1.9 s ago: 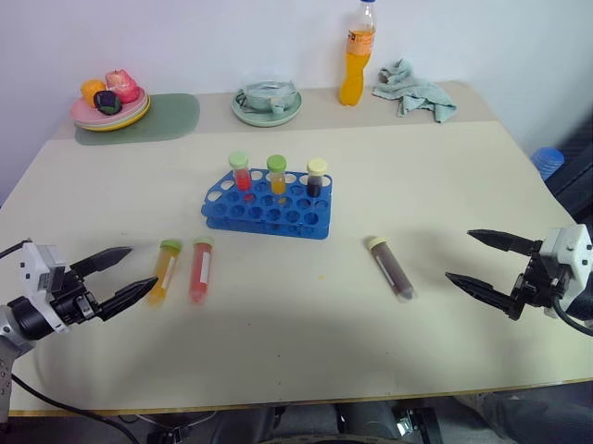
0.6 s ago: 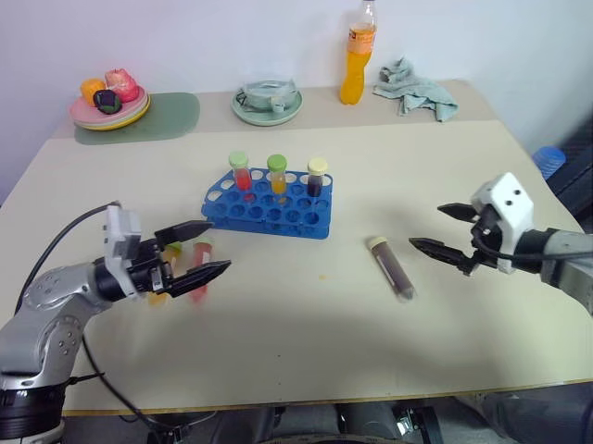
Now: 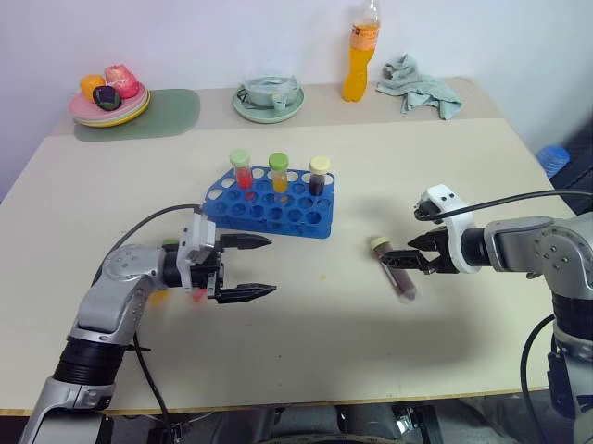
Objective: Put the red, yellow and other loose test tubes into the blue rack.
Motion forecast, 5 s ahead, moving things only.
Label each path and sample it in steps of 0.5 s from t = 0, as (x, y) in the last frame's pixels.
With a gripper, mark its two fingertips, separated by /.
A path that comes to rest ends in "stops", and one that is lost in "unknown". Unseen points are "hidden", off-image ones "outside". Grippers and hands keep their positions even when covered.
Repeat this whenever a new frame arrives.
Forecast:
dark liquid test tube with cream cap: (393, 268) (393, 265) (392, 265) (404, 264) (409, 261) (410, 259) (405, 227) (359, 165) (327, 166) (301, 184) (295, 191)
yellow liquid test tube with green cap: (165, 272) (166, 271) (172, 272) (175, 272) (177, 272) (182, 272) (183, 272) (186, 272) (184, 274) (180, 276) (179, 277)
left gripper: (272, 241)/(277, 288) (307, 232)/(314, 277) (309, 237)/(317, 279) (309, 240)/(316, 282) (308, 240)/(314, 283) (305, 240)/(312, 282) (301, 227)/(311, 268) (271, 201)/(287, 240) (240, 193)/(264, 229) (211, 190)/(241, 223) (192, 193)/(225, 225)
right gripper: (407, 243)/(380, 259) (400, 242)/(376, 249) (403, 242)/(375, 254) (404, 242)/(382, 252) (398, 238)/(385, 250) (391, 233)/(387, 250) (393, 204)/(381, 216) (365, 138)/(338, 150) (337, 141)/(309, 151) (311, 162)/(285, 170) (305, 171)/(278, 178)

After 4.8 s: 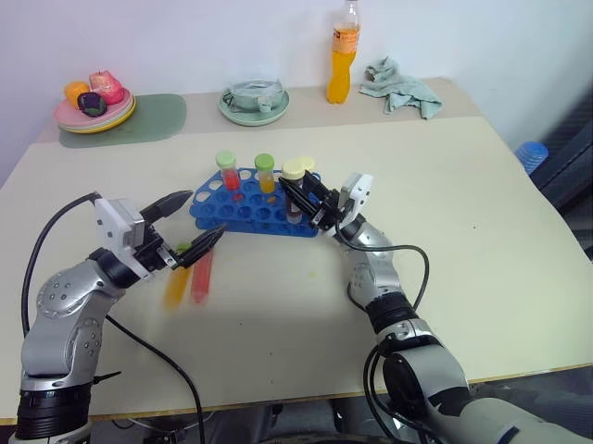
dark liquid test tube with cream cap: (294, 191) (296, 191) (298, 192) (296, 195) (297, 204) (300, 209) stops
left gripper: (194, 191)/(227, 223) (190, 196)/(223, 227) (186, 200)/(219, 231) (191, 194)/(225, 227) (195, 194)/(228, 226) (197, 199)/(228, 226) (190, 218)/(217, 233) (141, 283)/(158, 277) (150, 273)/(163, 267) (159, 264)/(168, 258) (173, 271)/(184, 268)
right gripper: (304, 170)/(277, 178) (306, 171)/(280, 179) (308, 172)/(282, 180) (305, 177)/(279, 186) (302, 171)/(275, 194) (325, 168)/(298, 205) (359, 174)/(336, 216) (372, 195)/(358, 241) (368, 205)/(360, 256) (363, 216)/(361, 271) (362, 217)/(360, 272)

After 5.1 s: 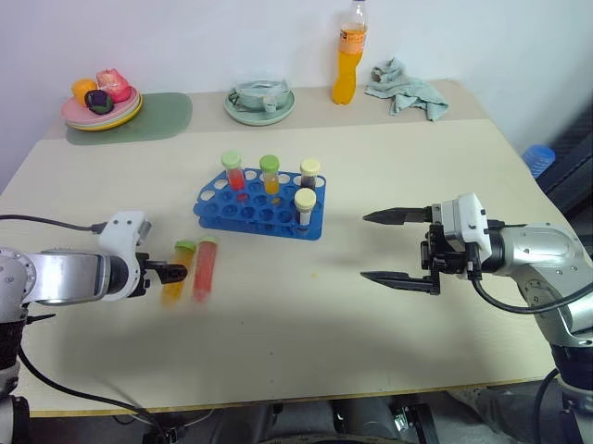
yellow liquid test tube with green cap: (178, 273) (145, 272) (140, 271) (162, 263) (185, 256) (219, 213) (258, 196) (266, 197) (267, 201) stops
left gripper: (175, 273)/(187, 271) (158, 271)/(171, 277) (155, 243)/(168, 256) (167, 242)/(183, 251) (179, 241)/(199, 246) (212, 199)/(231, 206) (252, 181)/(269, 190) (255, 177)/(277, 189) (250, 171)/(278, 189) (245, 165)/(279, 188) (219, 209)/(239, 208)
right gripper: (362, 217)/(359, 273) (362, 218)/(360, 275) (363, 219)/(360, 276) (362, 220)/(360, 275) (362, 220)/(359, 275) (368, 219)/(364, 273) (380, 218)/(373, 271) (385, 218)/(375, 272) (387, 218)/(376, 271) (389, 217)/(378, 270) (391, 232)/(384, 285)

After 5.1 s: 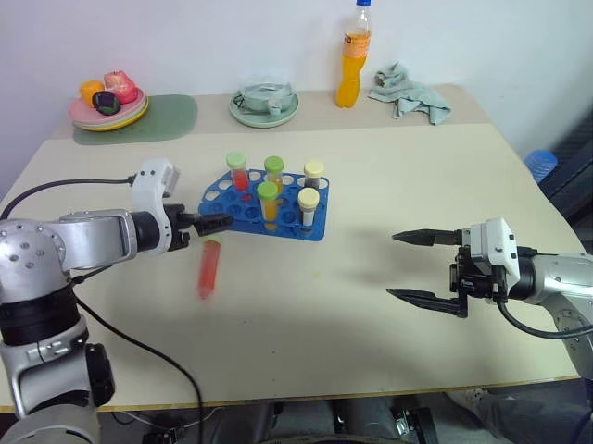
red liquid test tube with pale green cap: (209, 267) (208, 267) (233, 266) (238, 267) (243, 267) (246, 268) (246, 269) (246, 269) (242, 269) (237, 268) (234, 266)
left gripper: (219, 225)/(233, 218) (208, 247)/(219, 244) (233, 246)/(252, 239) (231, 249)/(247, 240) (229, 252)/(243, 241) (231, 254)/(248, 248) (233, 255)/(255, 253) (235, 255)/(261, 258) (234, 255)/(258, 259) (233, 254)/(252, 259) (233, 252)/(249, 256)
right gripper: (392, 237)/(386, 290) (380, 238)/(374, 290) (374, 236)/(367, 289) stops

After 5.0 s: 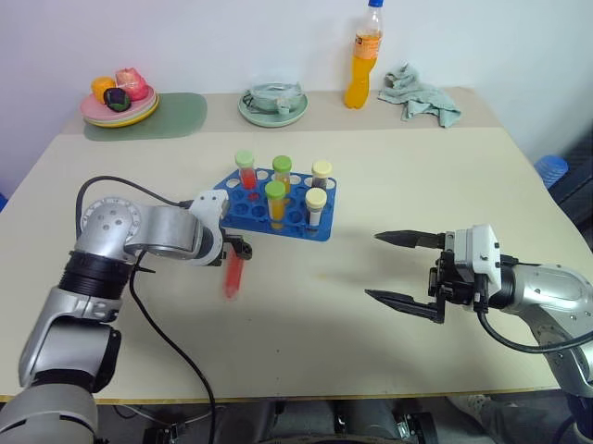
red liquid test tube with pale green cap: (234, 266) (240, 261) (232, 243) (230, 210) (207, 181) (221, 172) (239, 179) (238, 184) (233, 185) (235, 193) (235, 199)
left gripper: (233, 252)/(249, 256) (233, 245)/(249, 246) (230, 227)/(244, 227) (226, 192)/(243, 192) (195, 164)/(219, 165) (207, 154)/(231, 154) (225, 163)/(247, 164) (225, 170)/(246, 173) (221, 170)/(243, 172) (224, 181)/(245, 183) (225, 190)/(246, 191)
right gripper: (374, 236)/(364, 290) (375, 237)/(367, 292) (378, 231)/(369, 283) (376, 220)/(366, 270) (375, 212)/(361, 259) (382, 194)/(361, 237) (383, 190)/(359, 231) (385, 198)/(362, 239) stops

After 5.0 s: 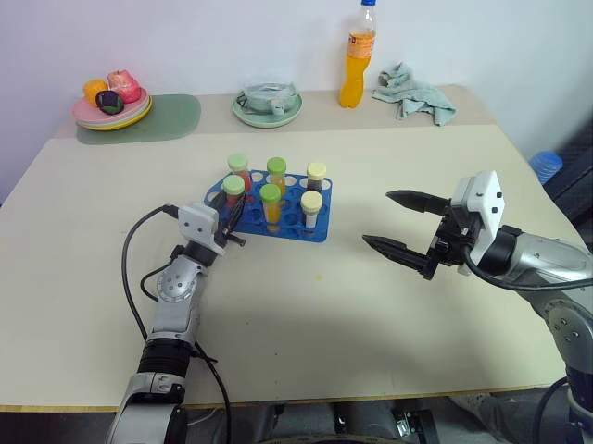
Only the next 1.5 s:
left gripper: (225, 190)/(246, 191) (221, 193)/(259, 212) (206, 217)/(243, 239) (179, 254)/(210, 279)
right gripper: (385, 193)/(362, 236) (385, 198)/(361, 239) (391, 212)/(370, 253) (410, 230)/(392, 276)

